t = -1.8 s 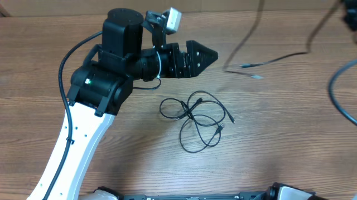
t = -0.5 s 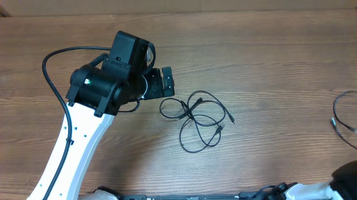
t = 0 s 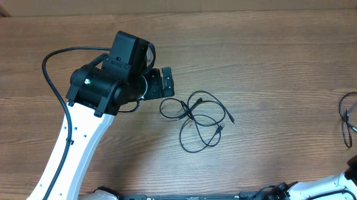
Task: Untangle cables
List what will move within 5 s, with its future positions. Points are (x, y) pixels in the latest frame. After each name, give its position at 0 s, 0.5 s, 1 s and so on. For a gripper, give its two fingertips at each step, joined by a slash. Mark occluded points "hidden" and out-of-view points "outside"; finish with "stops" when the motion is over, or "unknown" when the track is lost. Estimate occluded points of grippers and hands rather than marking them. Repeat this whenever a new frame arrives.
black cable with silver plugs: (350, 118) (343, 109) (343, 109) (343, 109) (343, 109) (343, 109) (343, 109) (343, 109) hidden (343, 109) (343, 109)
black cable with black plugs: (200, 110) (200, 110) (200, 110) (200, 110) (200, 110) (200, 111) (198, 97) (200, 67) (223, 54) (276, 42) (323, 36)
black USB-A cable: (197, 127) (197, 127) (197, 127) (197, 127) (197, 127) (197, 128) (191, 111) (194, 88) (203, 84) (207, 87) (207, 87)
robot's left gripper: (141, 90)/(172, 84) (140, 90)/(172, 84) (117, 92)/(151, 86) (92, 94)/(126, 85) (84, 96)/(118, 85) stops
robot's right gripper: outside (353, 61)/outside (252, 57)/(276, 60) (201, 79)/(223, 72) (182, 107)/(201, 98) (171, 121)/(178, 116) (182, 102)/(182, 102) (195, 21)/(195, 21) outside outside outside

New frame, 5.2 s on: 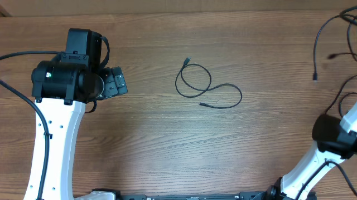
black cable with black plugs: (337, 38) (335, 53) (330, 61) (325, 63) stops
black USB-A cable: (207, 87) (207, 87) (207, 87) (207, 87) (207, 87) (207, 87) (207, 87) (207, 87) (207, 86) (206, 86) (221, 74)
robot's right gripper: outside outside (347, 33)/outside (315, 45)/(337, 61) (267, 46)/(289, 52) (231, 50)/(254, 57) (204, 41)/(227, 55) (208, 68)/(228, 83) (206, 81)/(223, 97) (212, 88)/(212, 89) (226, 90)/(226, 90)

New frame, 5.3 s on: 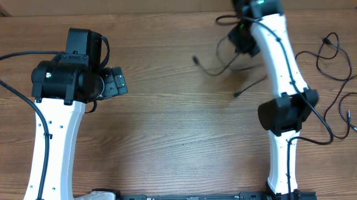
black USB-A cable: (232, 65) (255, 64) (252, 64) (249, 63) (249, 63) (249, 63) (249, 63) (248, 62) (247, 63) (251, 61) (291, 66)
robot's right gripper: (245, 49)/(245, 49) (282, 23)/(282, 23) (321, 26)/(323, 30) (268, 22)/(297, 29) (245, 41)/(268, 42) (237, 64)/(255, 55) (234, 76)/(251, 65) (237, 70)/(251, 59) (238, 77)/(250, 66) (250, 69)/(250, 69) (296, 77)/(296, 77)

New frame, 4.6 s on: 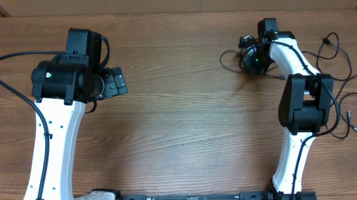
black cable with black plugs: (326, 62) (327, 63) (331, 66) stops
black USB-A cable: (252, 60) (296, 67) (318, 86) (324, 93) stops
robot's left gripper: (86, 95)/(119, 85) (86, 95)/(119, 85) (86, 95)/(119, 85) (86, 95)/(119, 85) (86, 95)/(119, 85) (86, 95)/(119, 85) (86, 95)/(119, 85) (89, 65)/(121, 54) (90, 76)/(121, 75) (89, 107)/(119, 107) (97, 119)/(124, 115)
robot's right gripper: (253, 67)/(253, 67) (302, 80)/(302, 80) (325, 95)/(327, 97) (348, 50)/outside (321, 51)/(352, 65) stops

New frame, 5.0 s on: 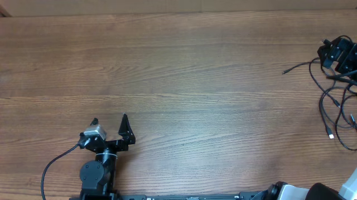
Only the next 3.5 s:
robot's right gripper: (321, 51)/(352, 65) (321, 51)/(352, 65) (321, 51)/(352, 65) (322, 49)/(353, 62) (297, 50)/(329, 54) (278, 88)/(310, 87) (263, 109)/(292, 106) (260, 113)/(287, 110)

